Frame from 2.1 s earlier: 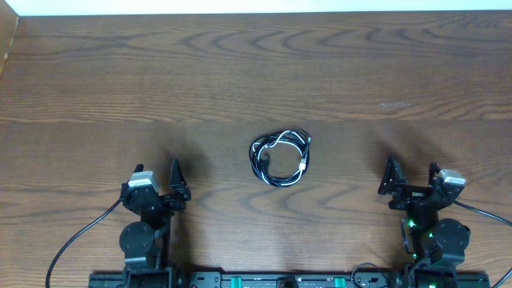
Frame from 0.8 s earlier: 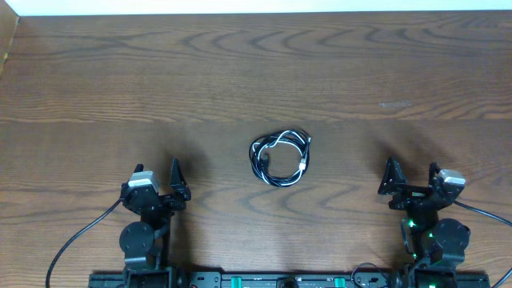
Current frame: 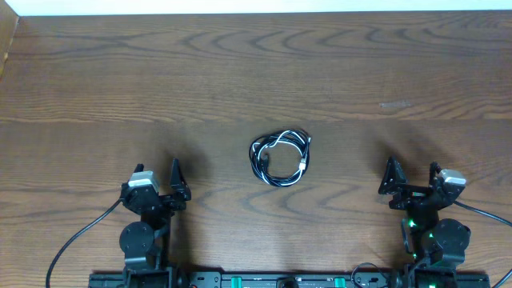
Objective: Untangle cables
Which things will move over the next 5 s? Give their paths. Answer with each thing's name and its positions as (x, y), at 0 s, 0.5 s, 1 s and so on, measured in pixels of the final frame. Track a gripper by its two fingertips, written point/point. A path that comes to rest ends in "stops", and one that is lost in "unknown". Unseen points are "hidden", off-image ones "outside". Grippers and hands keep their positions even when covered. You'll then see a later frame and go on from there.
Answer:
robot's left gripper: (142, 166)/(176, 162) (174, 163)/(202, 165) (190, 110)/(217, 116) (242, 159)/(263, 162) (245, 178)/(259, 178) (252, 171)/(261, 168) (250, 171)/(264, 164) (259, 177)/(276, 170) (266, 175)/(267, 175) (274, 164)/(275, 164) (261, 122)/(262, 122)
robot's right gripper: (391, 157)/(430, 163) (382, 156)/(421, 154) (367, 107)/(398, 105) (319, 128)/(351, 118) (329, 135)/(366, 133) (333, 144)/(369, 153) (324, 154)/(361, 159) (335, 153)/(374, 157) (335, 153)/(375, 157) (342, 152)/(367, 154) (317, 137)/(331, 136)

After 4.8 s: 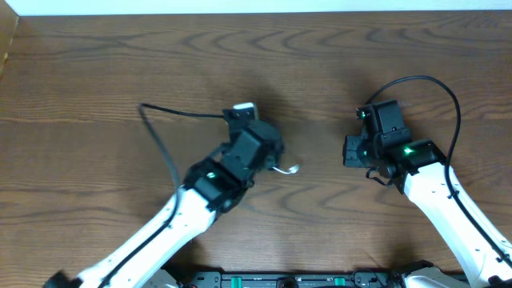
black cable: hidden hidden (321, 117) (333, 123) (352, 132) (319, 142) (278, 178) (267, 183) (265, 183) (262, 185) (258, 189)
white cable: (266, 155) (289, 142) (312, 128) (340, 124) (370, 126) (319, 143) (278, 184) (270, 180) stops
robot's left gripper: (260, 139)/(262, 138) (291, 104)/(293, 104) (317, 115)/(319, 116) (321, 135)/(322, 136) (249, 127)/(250, 127) (248, 126)/(264, 130) (250, 127)/(290, 140) (243, 127)/(276, 135) (192, 124)/(219, 120) (187, 135)/(215, 130) (188, 135)/(215, 131)
robot's right gripper: (350, 148)/(352, 148) (302, 141)/(314, 137) (313, 110)/(323, 107) (353, 100)/(353, 100) (399, 120)/(399, 120) (318, 110)/(318, 110) (285, 155)/(308, 134) (311, 156)/(337, 148) (318, 168)/(324, 167) (277, 180)/(310, 194) (279, 192)/(287, 199)

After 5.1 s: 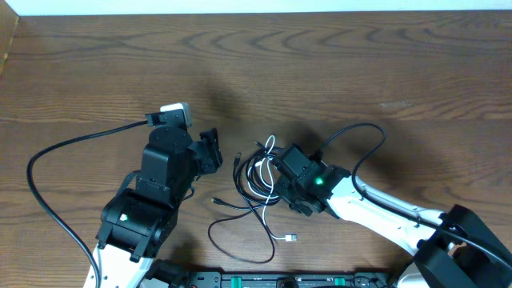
black cable: (258, 191) (257, 195) (266, 186) (289, 158) (304, 143) (303, 155) (303, 155) (303, 155) (303, 155) (305, 152) (306, 149)
white cable: (268, 178) (268, 177) (276, 173) (295, 160) (304, 146) (299, 146) (300, 147) (302, 149) (302, 151) (306, 114) (312, 90)
robot's left gripper: (188, 135)/(216, 131) (188, 135)/(216, 131) (184, 139)/(220, 134) (205, 146)/(240, 144) (213, 142)/(247, 142) (218, 143)/(252, 145) (218, 143)/(252, 146) (212, 141)/(246, 142) (212, 141)/(246, 142) (212, 141)/(246, 142) (218, 145)/(251, 145)
robot's right gripper: (281, 189)/(290, 197) (288, 185)/(289, 186) (299, 143)/(299, 143) (338, 53)/(338, 53) (357, 43)/(380, 45) (321, 141)/(361, 135) (292, 141)/(312, 133) (287, 141)/(306, 141) (299, 148)/(299, 148) (301, 60)/(301, 60) outside

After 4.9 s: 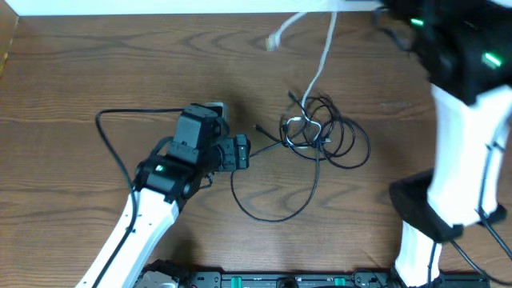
white cable: (310, 84) (320, 114) (316, 116) stops
robot's left gripper: (216, 145)/(249, 145) (226, 139)/(258, 140) (241, 131)/(260, 134) (241, 131)/(260, 133) (241, 130)/(260, 132) (240, 130)/(257, 132) (239, 132)/(257, 134) (238, 135)/(256, 137) stops
robot's right gripper: outside outside (380, 24)/(386, 24) (324, 75)/(329, 72) (302, 97)/(310, 87) (310, 108)/(322, 96) (306, 101)/(314, 94) (302, 102)/(313, 93) (309, 96)/(313, 93) (311, 94)/(314, 93) (308, 101)/(313, 99)

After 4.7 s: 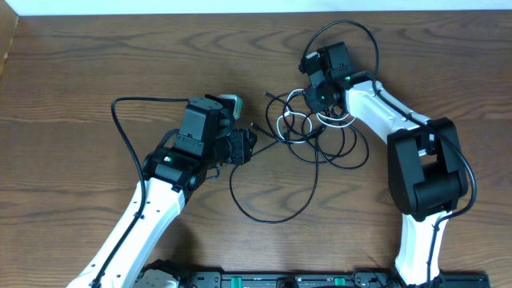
black cable: (304, 150) (304, 149) (305, 146) (308, 140) (313, 133) (309, 137) (306, 140) (306, 140) (305, 141) (307, 141) (311, 141)
white cable: (315, 114) (315, 114) (315, 112) (317, 105) (322, 104) (322, 120) (322, 130) (323, 131) (324, 135) (325, 134) (322, 118)
robot's right gripper: (312, 95)/(312, 95) (311, 103)/(311, 103) (313, 103)/(313, 103) (317, 70)/(317, 70) (326, 95)/(326, 95) (320, 115)/(324, 113) (331, 128)/(344, 126) (316, 127)/(332, 127) (309, 131)/(310, 131) (326, 104)/(326, 104) outside

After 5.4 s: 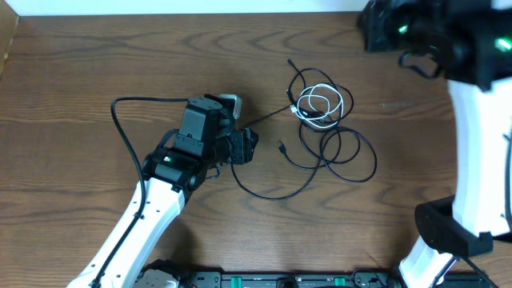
white cable: (319, 106) (319, 106) (319, 106) (318, 107) (323, 113) (341, 69) (437, 57) (486, 92) hidden hidden hidden
robot's left gripper: (237, 135)/(257, 138) (230, 134)/(252, 136) (229, 135)/(252, 138) (229, 138)/(251, 140) (229, 138)/(251, 140) (229, 138)/(251, 140) (229, 138)/(251, 140) (228, 141)/(250, 143) (227, 144)/(249, 147) stops
robot's right gripper: (356, 22)/(372, 21) (299, 106)/(325, 98) (295, 132)/(310, 111) (301, 123)/(310, 115) (311, 120)/(311, 120) outside outside outside outside outside (494, 72)/outside

